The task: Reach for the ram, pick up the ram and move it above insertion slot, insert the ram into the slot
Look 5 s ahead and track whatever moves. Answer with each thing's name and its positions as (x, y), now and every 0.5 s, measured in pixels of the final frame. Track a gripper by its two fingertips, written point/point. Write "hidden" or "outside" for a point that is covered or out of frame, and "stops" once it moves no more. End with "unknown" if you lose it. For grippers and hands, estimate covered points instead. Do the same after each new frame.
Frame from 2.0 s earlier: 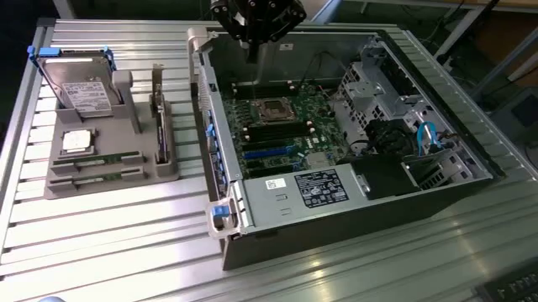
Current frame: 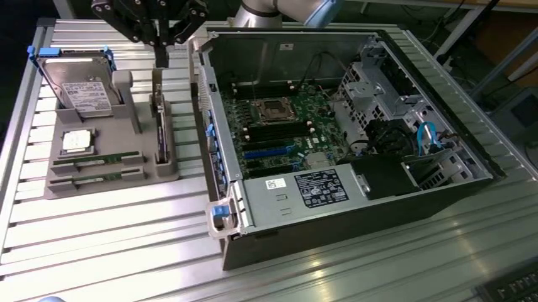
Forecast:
black robot gripper: (159, 66)/(166, 66) (116, 69)/(123, 68) (80, 70)/(87, 70) (69, 71)/(77, 70) (64, 73)/(72, 73) (66, 79)/(75, 78) (67, 81)/(76, 80) stops

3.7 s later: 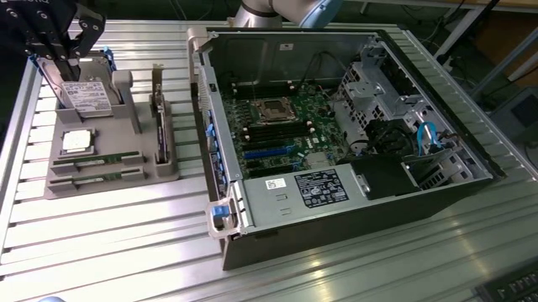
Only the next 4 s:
black robot gripper: (67, 81)/(76, 80) (66, 81)/(75, 80) (66, 82)/(75, 81) (68, 85)/(76, 84) (69, 88)/(77, 87) (71, 91)/(79, 90) (73, 95)/(81, 94) (77, 102)/(84, 101) (81, 109)/(88, 109)

